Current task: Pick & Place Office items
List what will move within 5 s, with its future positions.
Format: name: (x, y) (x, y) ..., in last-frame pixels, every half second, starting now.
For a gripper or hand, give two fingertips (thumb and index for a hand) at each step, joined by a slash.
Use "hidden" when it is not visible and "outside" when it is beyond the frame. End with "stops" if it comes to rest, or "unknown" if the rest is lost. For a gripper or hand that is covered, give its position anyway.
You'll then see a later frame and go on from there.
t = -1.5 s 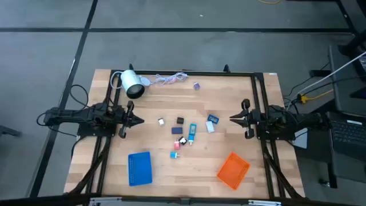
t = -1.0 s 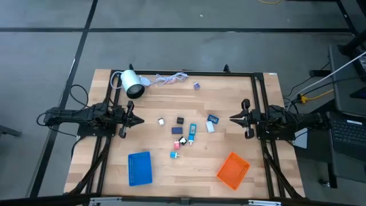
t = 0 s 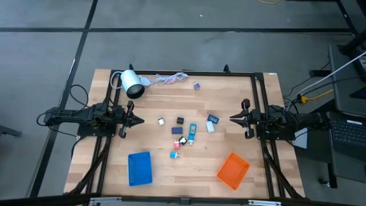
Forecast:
robot's left gripper: (144, 122)/(144, 122) (144, 122)/(144, 122) (144, 122)/(144, 122) (144, 122)/(144, 122) (143, 114)/(143, 114) (130, 103)/(130, 103) (133, 91)/(132, 91) (161, 94)/(163, 96) (174, 98)/(170, 106) (172, 115)/(165, 121) (167, 116)/(160, 123)
robot's right gripper: (230, 120)/(230, 118) (231, 119)/(231, 117) (236, 101)/(236, 100) (243, 89)/(242, 90) (241, 90)/(241, 91) (238, 93)/(238, 93) (247, 85)/(246, 85) (258, 78)/(258, 78) (258, 79)/(257, 79) (255, 81)/(254, 80) (255, 81)/(252, 80)

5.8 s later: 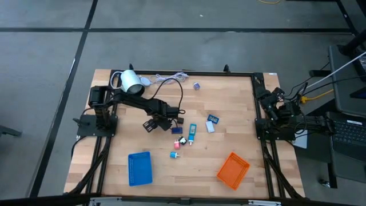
small white plug adapter: hidden hidden (157, 123) (147, 143) (143, 159) (144, 162) (142, 162) stops
hand on the left: outside outside outside outside outside outside outside outside outside (26, 116)/(30, 123) (44, 85)/(44, 92)
robot's left gripper: (163, 120)/(158, 124) (163, 122)/(161, 126) (165, 118)/(165, 121) (146, 145)/(147, 149) (139, 163)/(141, 167) (140, 160)/(144, 168) (156, 137)/(159, 144) (166, 122)/(168, 129) (177, 138)/(175, 146) (173, 151)/(173, 160) (176, 153)/(176, 160)
robot's right gripper: (255, 80)/(253, 79) (255, 80)/(254, 79) (255, 80)/(254, 79) (252, 81)/(251, 80) (252, 81)/(251, 81) (252, 81)/(251, 81) (252, 81)/(251, 81) (252, 81)/(251, 81) (250, 83)/(248, 82) (244, 88)/(242, 87) (242, 90)/(241, 88)

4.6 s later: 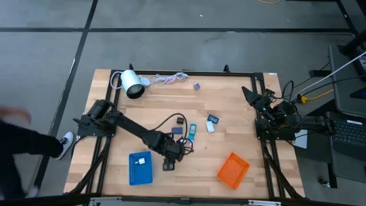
hand on the left: (26, 116)/(30, 123) (49, 77)/(48, 84) (67, 38)/(64, 45) outside (116, 3)/(112, 7) outside outside outside outside outside outside
robot's left gripper: (174, 151)/(174, 159) (175, 153)/(176, 160) (173, 155)/(173, 159) (165, 150)/(166, 155) (146, 167)/(148, 171) (140, 165)/(144, 171) (142, 154)/(145, 163) (162, 117)/(161, 126) (183, 118)/(178, 126) (186, 132)/(181, 137) (186, 139)/(181, 144)

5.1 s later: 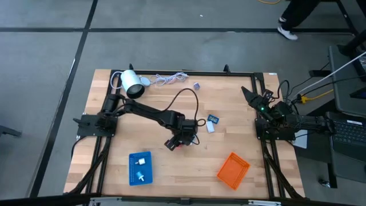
black and white plug adapter: hidden hidden (182, 132) (173, 125) (156, 130) (149, 137) hidden hidden (144, 173) stops
robot's left gripper: (186, 139)/(181, 144) (184, 139)/(181, 144) (181, 134)/(180, 138) (180, 118)/(180, 123) (154, 131)/(156, 134) (144, 150)/(145, 155) (142, 164)/(143, 168) (146, 165)/(146, 173) (145, 158)/(145, 167) (161, 127)/(159, 137) (176, 139)/(172, 147)

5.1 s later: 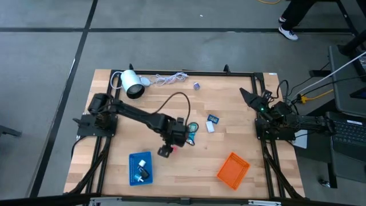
pink plug adapter: (173, 148) hidden hidden hidden (162, 142) hidden hidden (139, 156) stops
hand on the left: outside outside outside outside outside outside outside (111, 1)/(108, 2) (89, 7)/(88, 9) (61, 15)/(63, 19) outside
hand on the right: outside outside outside outside outside outside outside (125, 13)/(128, 23) (116, 20)/(118, 30) (88, 33)/(91, 42) (23, 49)/(29, 57)
robot's left gripper: (177, 142)/(173, 150) (177, 144)/(174, 152) (175, 146)/(173, 152) (178, 142)/(177, 146) (156, 146)/(155, 150) (139, 157)/(140, 161) (138, 156)/(138, 161) (142, 156)/(143, 163) (177, 120)/(179, 127) (180, 116)/(181, 123) (184, 114)/(183, 123)

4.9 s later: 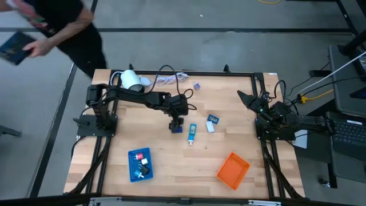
black cube charger: (180, 121) (180, 121) hidden hidden hidden hidden (148, 149) hidden hidden hidden (137, 164)
robot's left gripper: (184, 113)/(183, 123) (181, 115)/(180, 125) (180, 117)/(179, 126) (185, 119)/(186, 124) (200, 112)/(200, 116) (181, 123)/(180, 128) (150, 148)/(151, 152) (140, 156)/(142, 161) (140, 154)/(143, 162) (169, 130)/(173, 136) (180, 100)/(185, 103)

